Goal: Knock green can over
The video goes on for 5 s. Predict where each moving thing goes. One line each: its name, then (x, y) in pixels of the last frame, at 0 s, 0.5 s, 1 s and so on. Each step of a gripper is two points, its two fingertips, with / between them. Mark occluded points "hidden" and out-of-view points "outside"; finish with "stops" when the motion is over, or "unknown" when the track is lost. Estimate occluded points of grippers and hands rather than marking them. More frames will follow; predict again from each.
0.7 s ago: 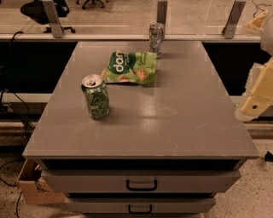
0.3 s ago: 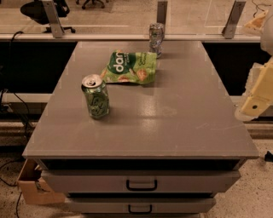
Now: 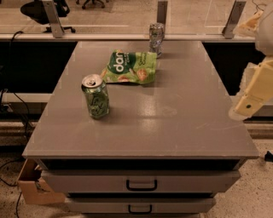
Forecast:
green soda can: (96, 97) (96, 97) (96, 97) (96, 97) (96, 97) (96, 97) (96, 97) (94, 98) (92, 93) (93, 79) (92, 66)
robot gripper: (233, 115)/(235, 31) (186, 123)/(186, 53) (153, 126)/(153, 67) (125, 128)/(128, 75) (112, 131)/(118, 79) (105, 134)/(113, 80) (97, 134)/(104, 79) (87, 121)/(93, 85) (85, 109)/(91, 83) (89, 95)/(92, 70) (93, 82)/(90, 57)

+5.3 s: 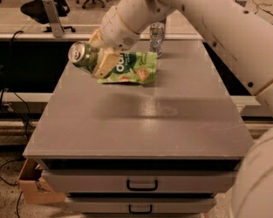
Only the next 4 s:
green soda can: (90, 60) (91, 73) (93, 89) (99, 96) (99, 98) (98, 98) (98, 100) stops
robot gripper: (95, 76)/(87, 52) (99, 87)/(87, 64) (105, 98)/(89, 79) (110, 105)/(93, 86) (110, 108)/(94, 88) (109, 107)/(93, 88) (116, 111)/(86, 85) (123, 110)/(82, 77) (127, 103)/(85, 67)

